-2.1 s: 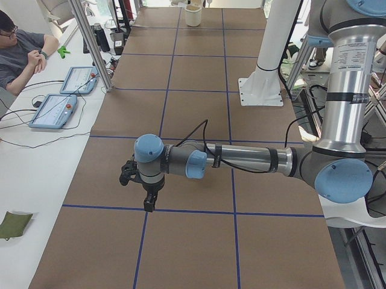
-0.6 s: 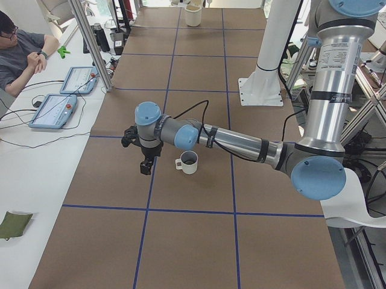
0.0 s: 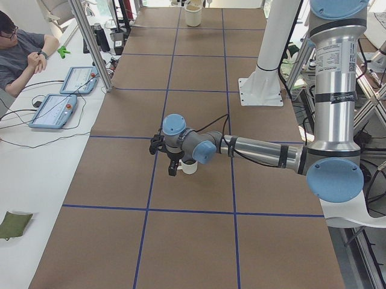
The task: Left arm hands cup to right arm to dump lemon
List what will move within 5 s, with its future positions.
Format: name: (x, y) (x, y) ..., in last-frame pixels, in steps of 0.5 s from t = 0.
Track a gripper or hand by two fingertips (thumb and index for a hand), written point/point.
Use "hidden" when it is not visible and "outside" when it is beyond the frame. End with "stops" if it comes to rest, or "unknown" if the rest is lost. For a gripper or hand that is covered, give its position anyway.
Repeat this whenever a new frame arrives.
white mug: (188, 163) (188, 163) (188, 161) (187, 158) (182, 150) (166, 129) (150, 109) (151, 96) (153, 86) (158, 78) (162, 70)
robot's left gripper: (174, 174)/(179, 157) (180, 173)/(185, 157) (182, 172)/(187, 159) (185, 167)/(186, 163) (181, 150)/(181, 149) (160, 122)/(160, 121) (148, 107)/(148, 107) (151, 97)/(150, 97) (155, 82)/(155, 81) (160, 72)/(160, 72) (164, 69)/(164, 69)
robot's right gripper: (184, 7)/(180, 3) (184, 7)/(180, 4) (184, 8)/(180, 4) (183, 8)/(179, 4) (177, 6)/(172, 1) (167, 16)/(161, 11) (163, 31)/(157, 25) (171, 53)/(164, 45) (178, 63)/(171, 54) (178, 69)/(171, 59) (178, 70)/(171, 60)

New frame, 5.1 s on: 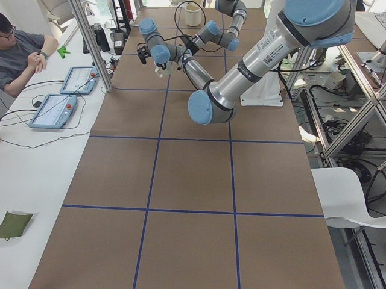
white mug: (163, 67) (166, 67) (168, 65) (169, 64) (170, 63) (171, 63) (172, 63) (174, 63) hidden hidden hidden
human hand on the left: (37, 54)/(41, 58) (37, 54)/(41, 58) (38, 52)/(41, 57) (33, 49)/(36, 54) (26, 45)/(29, 51) (19, 42)/(22, 48) outside outside outside (5, 42)/(1, 38) (5, 43)/(1, 38)
human hand on the right: (36, 65)/(35, 73) (36, 65)/(35, 73) (36, 65)/(35, 73) (36, 65)/(35, 73) (36, 65)/(35, 73) (36, 66)/(35, 73) (36, 66)/(35, 73) (35, 66)/(35, 73) (34, 69)/(33, 76) (32, 71)/(30, 79) (31, 72)/(30, 80)
robot's left gripper: (165, 69)/(165, 69) (167, 69)/(167, 69) (170, 66)/(170, 66) (171, 66)/(171, 65) (172, 65)/(171, 65) (173, 64)/(173, 64) (175, 64)/(175, 63) (177, 64)/(176, 61) (177, 66)/(173, 53) (168, 70)/(164, 57) (163, 74)/(159, 62)
robot's right gripper: (178, 70)/(171, 60) (178, 70)/(171, 60) (178, 69)/(171, 60) (178, 69)/(171, 59) (178, 69)/(171, 59) (178, 69)/(171, 59) (178, 69)/(171, 59) (177, 69)/(171, 60) (177, 68)/(171, 60) (171, 59)/(167, 51) (172, 44)/(170, 37)

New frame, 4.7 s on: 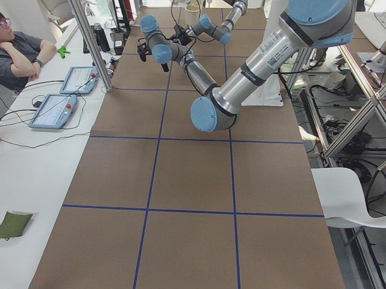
white mug: hidden hidden (189, 11) (191, 8) (192, 5) (194, 2) stops
robot's left gripper: (166, 72)/(162, 59) (160, 78)/(156, 65) (153, 89)/(151, 76) stops
robot's right gripper: (170, 53)/(167, 45) (177, 37)/(175, 30) (190, 18)/(189, 16) (197, 8)/(196, 8) (196, 3)/(197, 6) outside/(197, 6) outside/(197, 4) outside/(195, 3) outside stops

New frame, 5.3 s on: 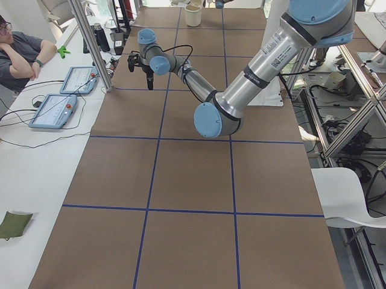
white mug: (195, 1) (195, 1) (195, 1) (194, 1) (193, 1) (192, 1) hidden hidden hidden hidden (171, 40)
robot's left gripper: (151, 90)/(151, 78) (151, 90)/(151, 78) (151, 90)/(151, 78) (151, 90)/(151, 78) (151, 91)/(151, 78) (152, 91)/(152, 79) (151, 92)/(152, 79) (151, 95)/(152, 83) (152, 98)/(152, 85) (152, 96)/(152, 84) (153, 86)/(152, 73)
robot's right gripper: outside outside outside outside outside/(191, 0) outside/(186, 1) outside (170, 6)/(169, 2) (169, 16)/(166, 10) (171, 35)/(167, 28) (174, 54)/(170, 45)

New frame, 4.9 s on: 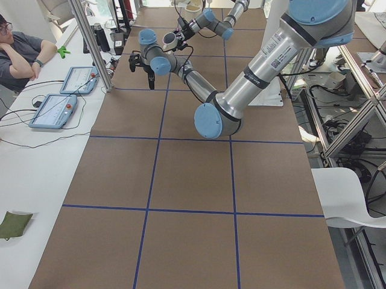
white mug: (171, 40) hidden hidden hidden hidden hidden hidden (172, 56) (172, 56) (166, 56) (158, 56)
robot's left gripper: (152, 90)/(152, 77) (158, 76)/(156, 62) (170, 65)/(166, 51) (174, 62)/(171, 48) (173, 63)/(170, 50) (172, 61)/(169, 50) (174, 60)/(172, 52) (174, 60)/(172, 55) (174, 60)/(173, 57) (174, 58)/(174, 58) (171, 58)/(171, 57)
robot's right gripper: (173, 50)/(169, 42) (174, 58)/(171, 48) (174, 60)/(171, 49) stops

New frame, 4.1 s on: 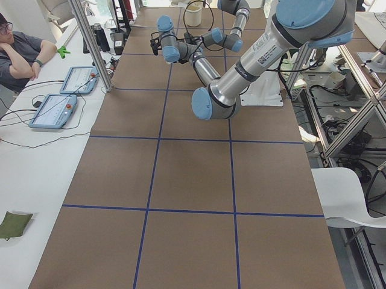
white mug: (173, 57) (164, 56) (155, 56) (145, 58) (129, 72) (125, 92) (138, 119) (150, 146) (166, 159) (183, 161) (184, 162)
human hand on the left: (5, 44)/(1, 40) (5, 44)/(1, 40) (5, 44)/(1, 40) (5, 44)/(1, 40) (5, 44)/(1, 40) (6, 42)/(1, 38) (6, 38)/(2, 33) (6, 34)/(3, 29) stops
robot's left gripper: (174, 60)/(173, 57) (174, 58)/(173, 58) (167, 57)/(167, 57) (147, 60)/(147, 59) (124, 79)/(124, 78) (113, 103)/(113, 102) (114, 139)/(114, 139) (141, 158)/(141, 157) (169, 163)/(169, 162) (185, 164)/(185, 163) (188, 168)/(187, 160)
robot's right gripper: (174, 62)/(171, 51) (174, 62)/(171, 50) (174, 62)/(171, 50) (174, 61)/(171, 49) (166, 53)/(162, 42) (161, 38)/(157, 31) (166, 21)/(164, 16) (180, 12)/(178, 5) (192, 8)/(189, 2) stops

